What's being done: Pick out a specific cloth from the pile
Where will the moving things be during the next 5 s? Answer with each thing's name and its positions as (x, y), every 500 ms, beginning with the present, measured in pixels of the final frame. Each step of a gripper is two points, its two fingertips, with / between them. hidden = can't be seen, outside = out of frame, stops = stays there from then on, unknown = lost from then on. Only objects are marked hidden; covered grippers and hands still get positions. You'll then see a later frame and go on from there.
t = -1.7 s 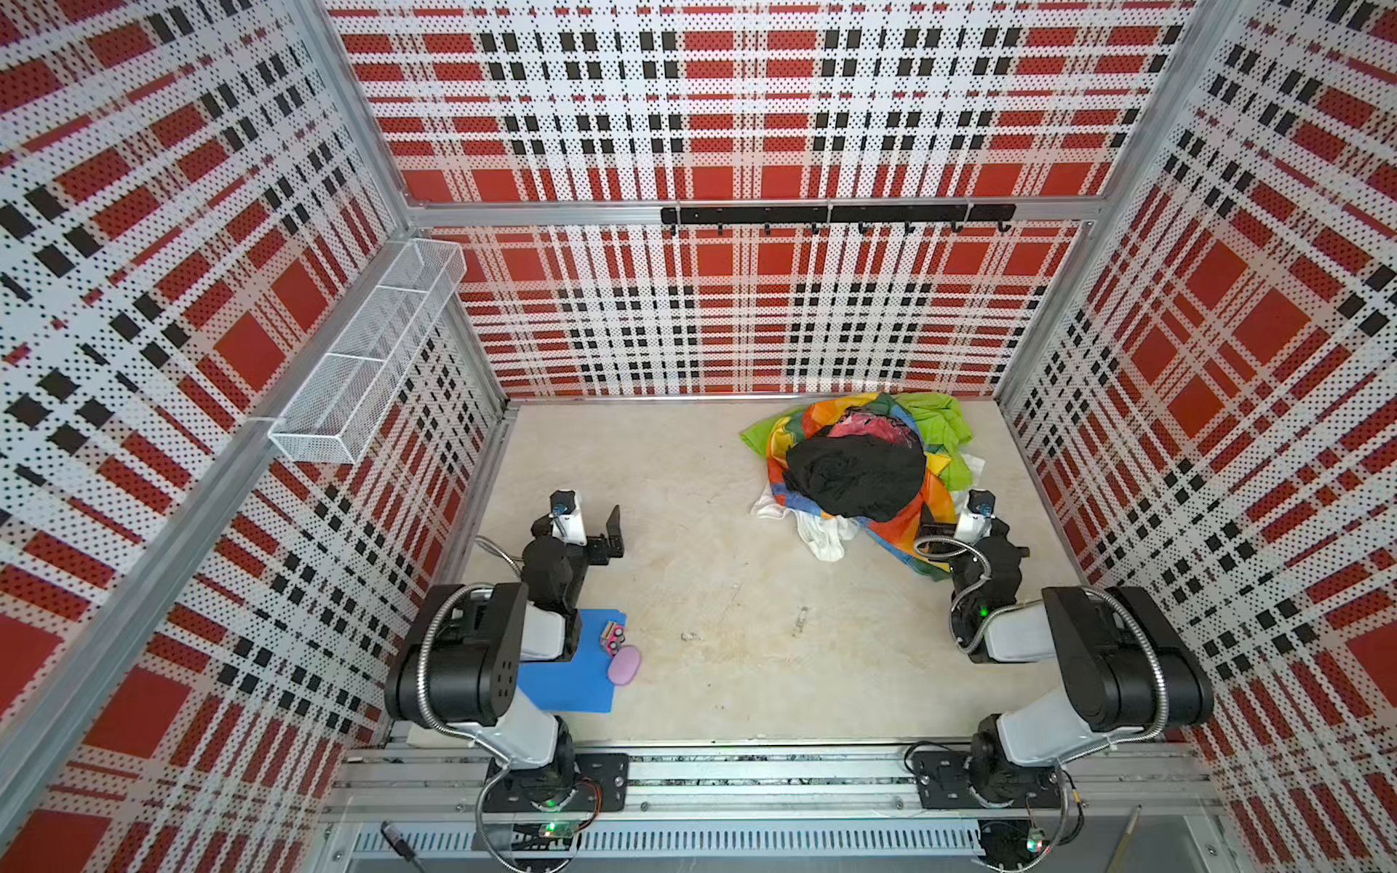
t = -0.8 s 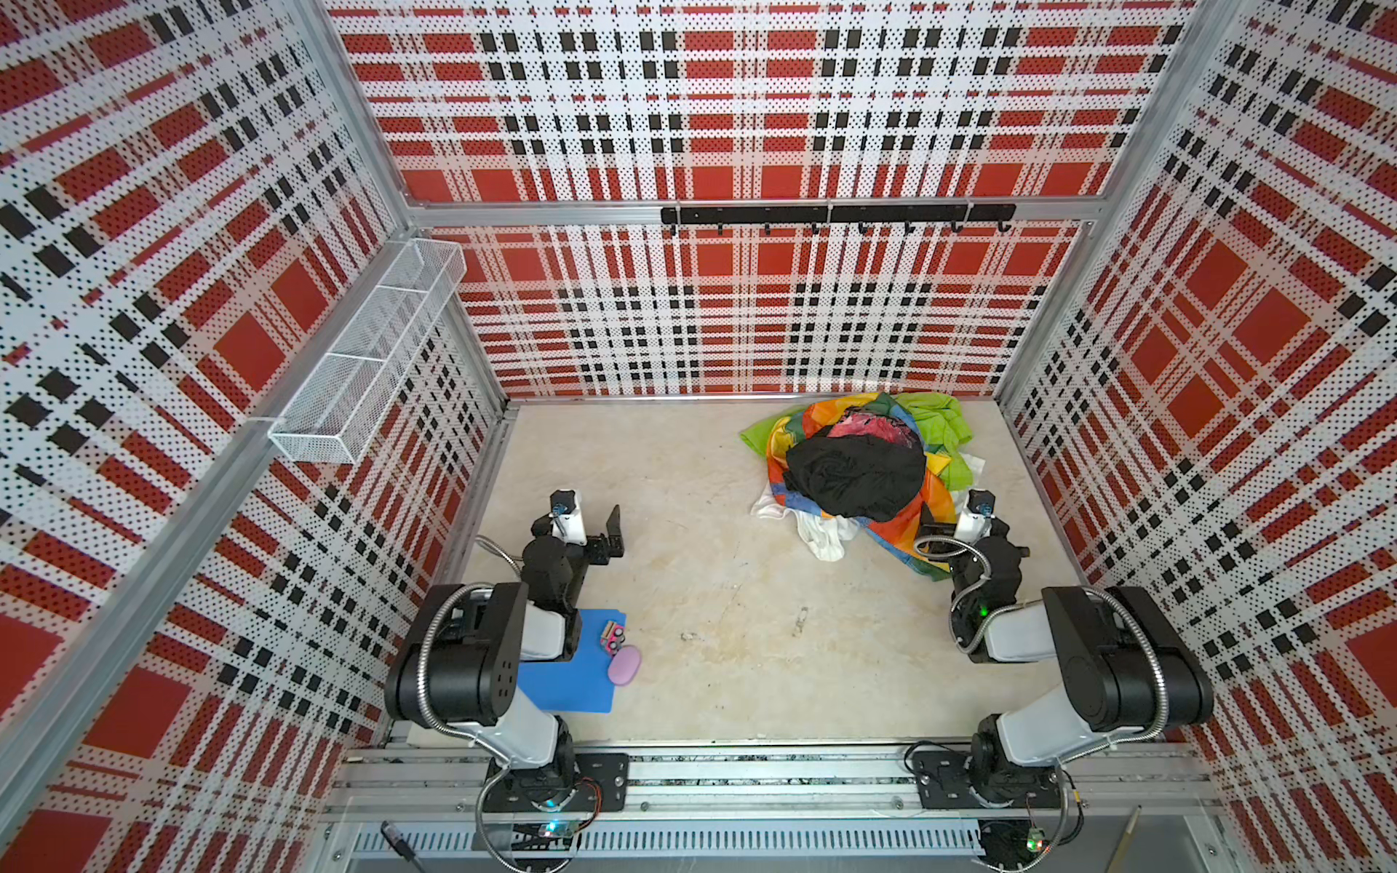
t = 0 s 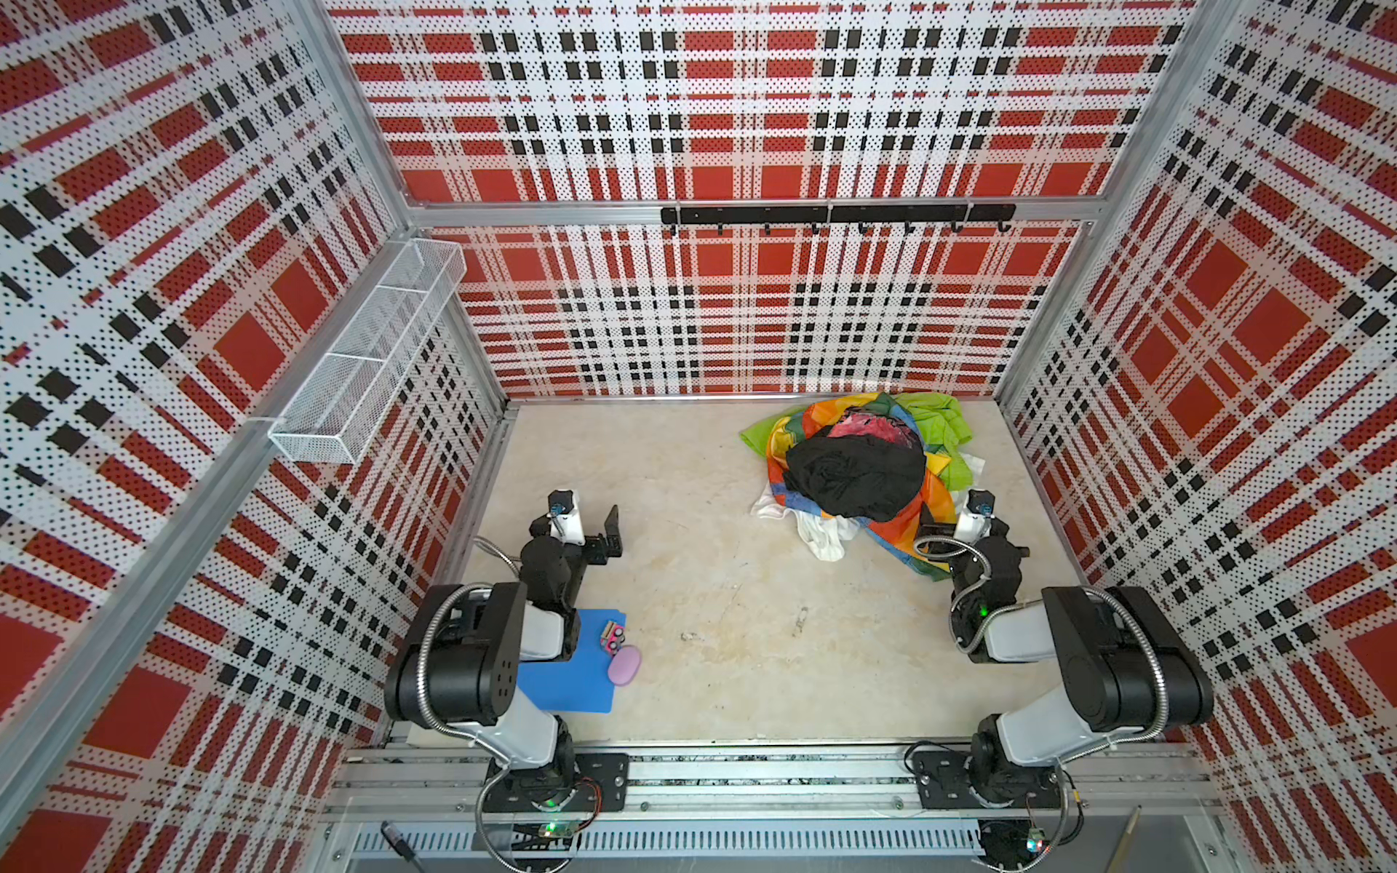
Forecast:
black cloth: (856, 474) (856, 474) (856, 474) (856, 474) (856, 474) (856, 474) (855, 475) (855, 469) (858, 445) (871, 380) (861, 418)
rainbow cloth: (869, 480) (869, 480) (869, 480) (869, 480) (869, 480) (869, 480) (869, 481) (866, 477) (860, 463) stops
lime green cloth: (891, 439) (891, 439) (891, 439) (891, 439) (891, 439) (891, 439) (889, 439) (882, 445) (873, 461) stops
pink patterned cloth: (869, 428) (869, 428) (869, 428) (869, 428) (869, 428) (869, 428) (872, 432) (878, 427) (880, 397) (891, 332) (891, 378)
left gripper: (546, 511)/(616, 504) (546, 512)/(616, 506) (563, 484)/(633, 479) (607, 420)/(674, 421) (690, 410)/(730, 420) (719, 434)/(750, 447) (724, 435)/(757, 447) stops
right gripper: (926, 506)/(998, 515) (926, 511)/(999, 521) (933, 496)/(1006, 505) (949, 459)/(1018, 463) (936, 442)/(982, 434) (909, 450)/(938, 433) (898, 454)/(918, 440) (893, 449)/(903, 438) (904, 421)/(910, 415) (917, 354)/(923, 347) (907, 412)/(918, 399)

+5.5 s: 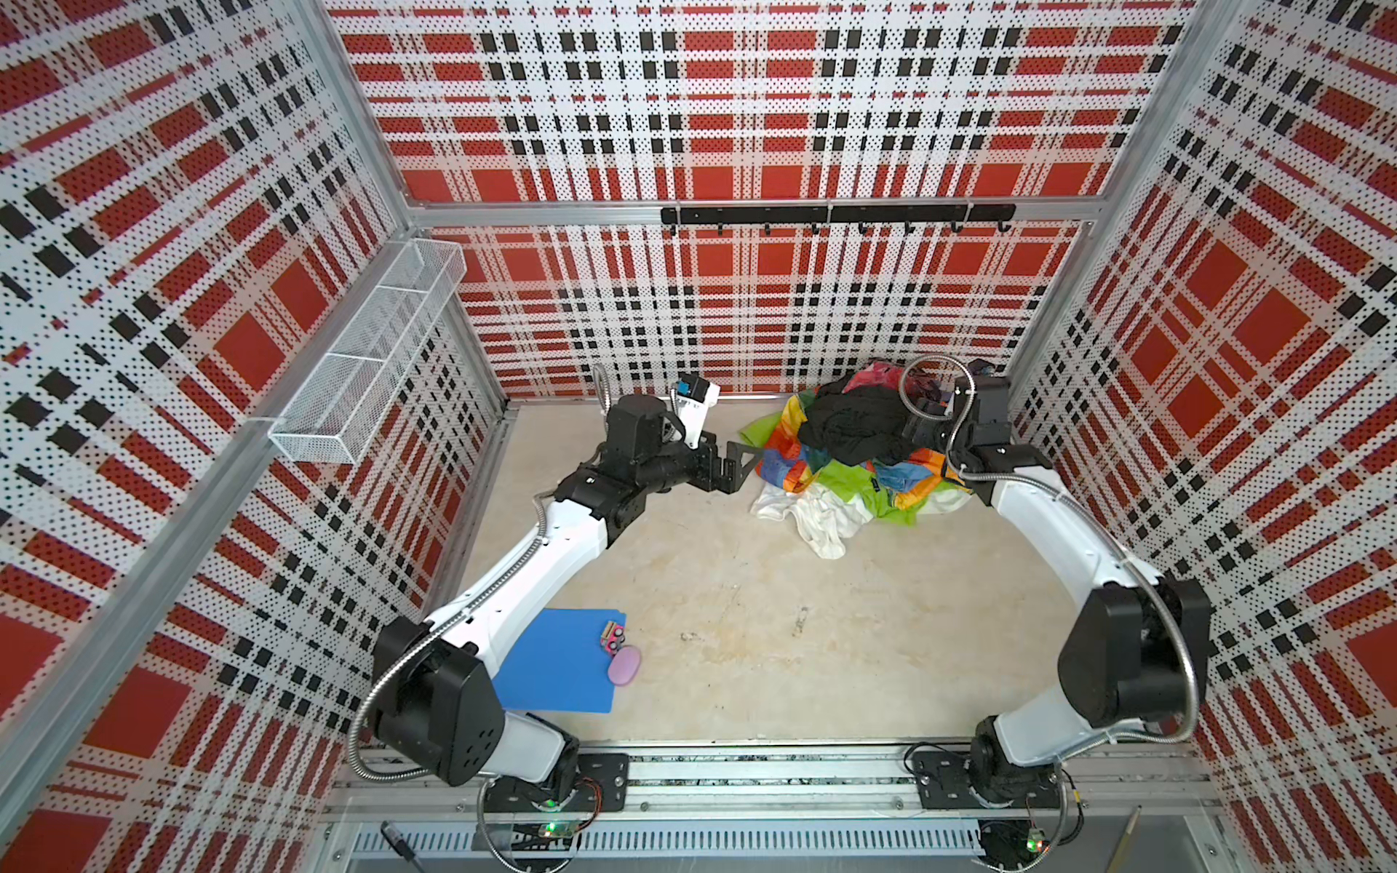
white cloth: (847, 506) (847, 506) (847, 506) (846, 507) (830, 513) (810, 522) (812, 531) (822, 542) (832, 546) (860, 544) (889, 526)
black cloth: (860, 421) (865, 420) (869, 423) (869, 423) (864, 425) (852, 429) (842, 429) (831, 427) (817, 418) (803, 408) (799, 410)
rainbow cloth: (864, 454) (871, 450) (873, 450) (873, 450) (870, 452) (862, 457) (848, 463) (824, 476) (808, 482) (807, 488) (823, 497)
lime green cloth: (869, 469) (869, 469) (869, 469) (869, 469) (865, 469) (862, 472) (863, 485) (858, 509) (857, 519) (871, 514) (900, 506)
pink patterned cloth: (886, 380) (883, 383) (880, 388) (880, 388) (874, 393) (864, 399) (860, 397) hidden hidden hidden hidden
right gripper: (908, 428)/(930, 408) (850, 459)/(871, 439) (808, 493)/(827, 473) (799, 518)/(810, 498) (808, 519)/(812, 509) (812, 511)/(816, 502) (823, 496)/(828, 487) (833, 475)/(839, 468) (851, 465)/(857, 458) (890, 454)/(897, 447) (920, 406)/(927, 400)

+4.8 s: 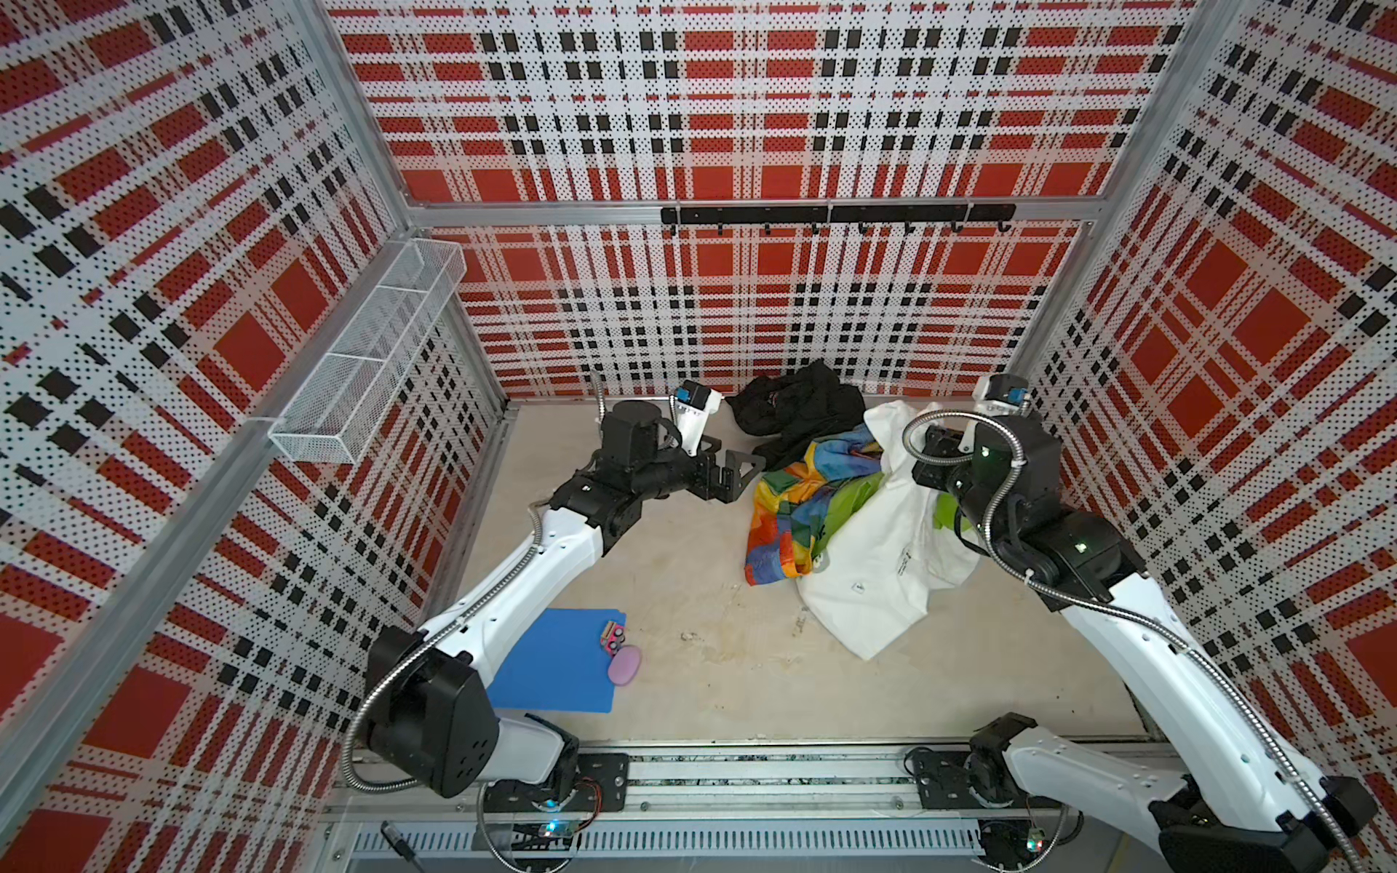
white cloth: (891, 546) (886, 496) (873, 474) (873, 480) (877, 493) (750, 493) (632, 485) (562, 428) (522, 401) (550, 433) (620, 487)
rainbow cloth: (819, 498) (829, 496) (843, 495) (843, 495) (843, 495) (845, 487) stops
lime green cloth: (891, 509) (914, 503) (926, 537) (923, 576) (919, 583) (892, 572) (871, 563) stops
left gripper: (733, 450)/(766, 461) (736, 456)/(771, 468) (801, 471)/(830, 511) (845, 469)/(869, 493) (836, 463)/(842, 469) (708, 385)/(716, 390) (584, 312)/(592, 318) (493, 263)/(502, 268) (459, 241)/(467, 246) (517, 292)/(526, 299) (594, 408)/(603, 415)
right gripper: (917, 434)/(923, 428) (926, 364)/(934, 358) (923, 316)/(932, 310) (908, 327)/(917, 321) (915, 358)/(925, 351) (889, 415)/(921, 406) (866, 464)/(916, 454) (862, 486)/(913, 475) (862, 501)/(911, 488) stops

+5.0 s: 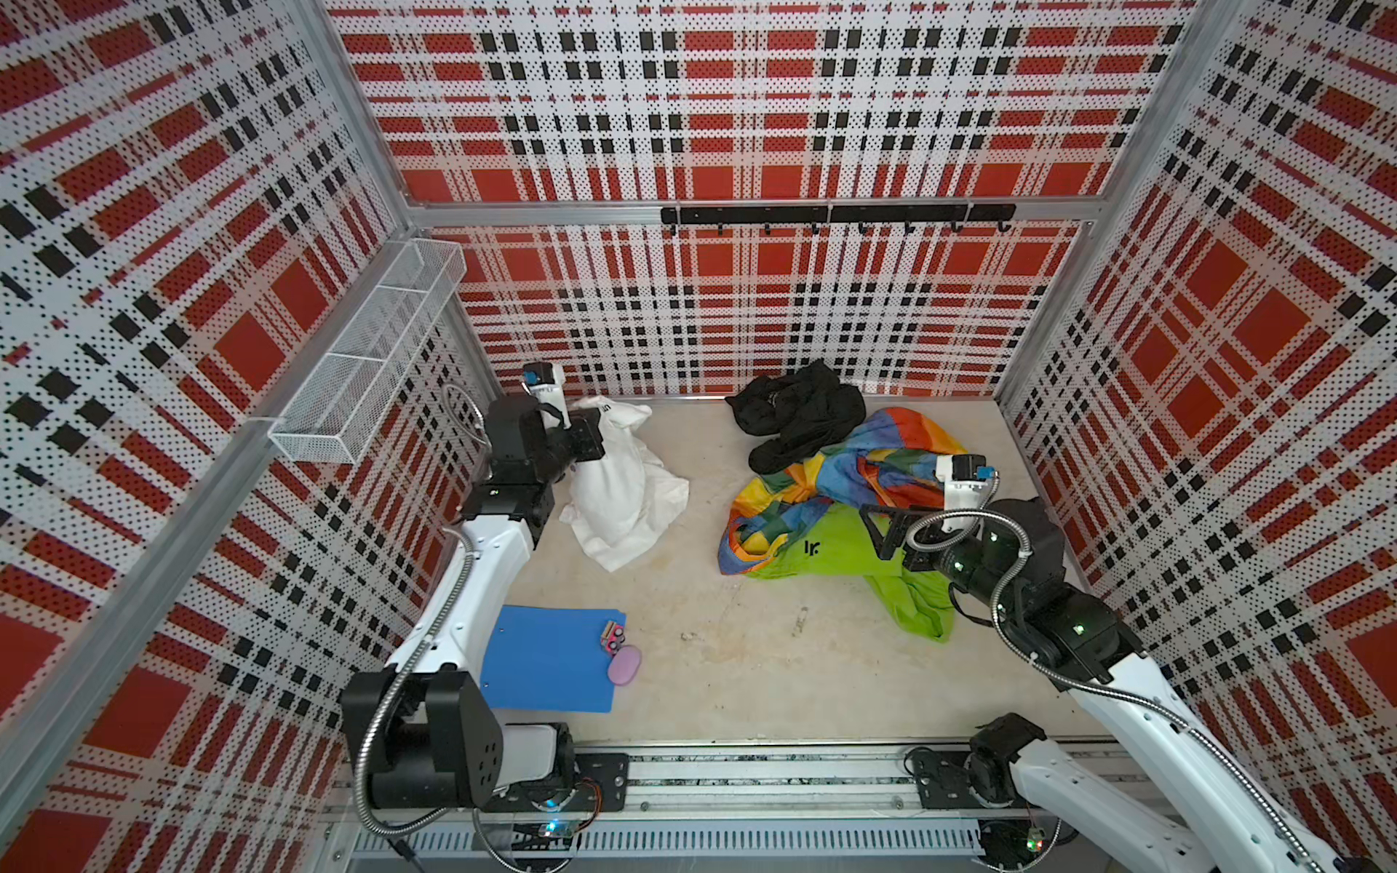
lime green cloth: (871, 563) (871, 563) (871, 563) (871, 563) (871, 563) (874, 563) (882, 557) (895, 533) stops
left gripper: (594, 408)/(603, 415) (616, 460)/(625, 472) (624, 466)/(635, 479) (626, 434)/(643, 460) (739, 495)/(754, 522) (811, 510)/(820, 535) (853, 506)/(860, 530) (869, 498)/(875, 519) (838, 487)/(853, 513) (655, 461)/(701, 467) (544, 506)/(600, 509)
right gripper: (860, 511)/(910, 498) (855, 519)/(903, 506) (855, 520)/(904, 507) (858, 521)/(906, 508) (866, 550)/(900, 533) (888, 561)/(908, 547) (895, 548)/(910, 535) (904, 511)/(921, 498) (917, 474)/(965, 463) (936, 463)/(995, 465) (936, 502)/(1000, 504)

